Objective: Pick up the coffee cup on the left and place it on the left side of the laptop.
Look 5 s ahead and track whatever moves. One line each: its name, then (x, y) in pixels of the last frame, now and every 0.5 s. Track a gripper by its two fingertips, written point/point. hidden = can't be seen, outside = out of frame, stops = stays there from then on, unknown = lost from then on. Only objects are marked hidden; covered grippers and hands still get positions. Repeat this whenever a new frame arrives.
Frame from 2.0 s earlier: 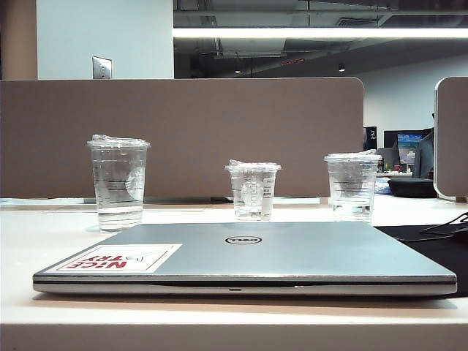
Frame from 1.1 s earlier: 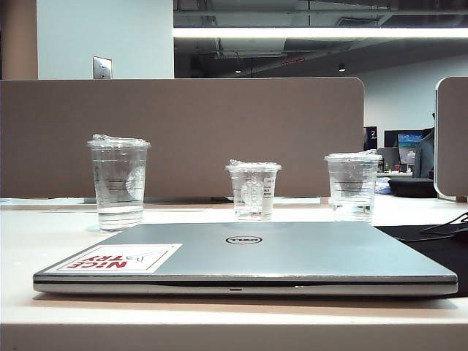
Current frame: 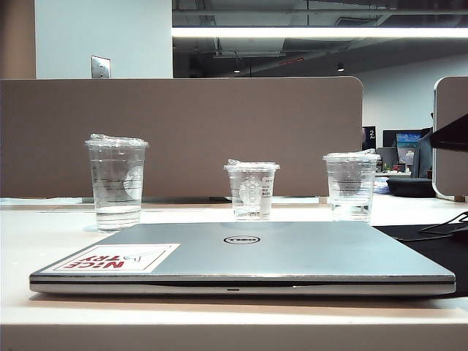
robot's left gripper: outside outside outside (55, 194)/(60, 194) (68, 215)/(73, 215) (82, 230)/(86, 231) (87, 232)/(108, 235) (92, 218)/(126, 222) (113, 220)/(141, 225) (114, 220)/(142, 227) (118, 221)/(138, 225)
robot's right gripper: (438, 142)/(438, 142) (422, 146)/(422, 146) (404, 146)/(404, 146) stops

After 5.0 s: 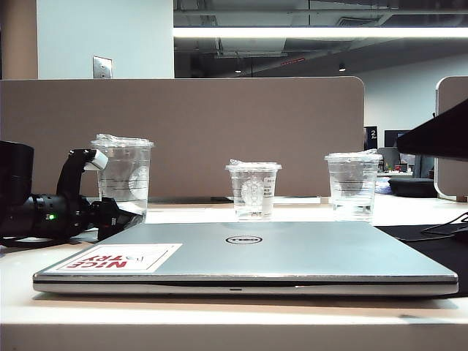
tall clear plastic coffee cup: (123, 182) (113, 181) (96, 183) (77, 185) (71, 187) stops
robot's left gripper: (118, 221)/(137, 225) (115, 217)/(136, 220) (94, 224)/(117, 228) (72, 233)/(98, 236) (66, 246)/(91, 249) (65, 249)/(89, 253) (54, 248)/(89, 257) (5, 232)/(47, 235) (22, 172)/(27, 171) (11, 87)/(13, 86) outside
robot's right gripper: (401, 145)/(401, 145) (401, 145)/(401, 145) (401, 145)/(401, 145) (401, 145)/(401, 145) (401, 144)/(401, 144) (401, 144)/(401, 144) (401, 144)/(401, 144) (401, 144)/(401, 144) (402, 142)/(402, 142) (457, 127)/(457, 127) outside

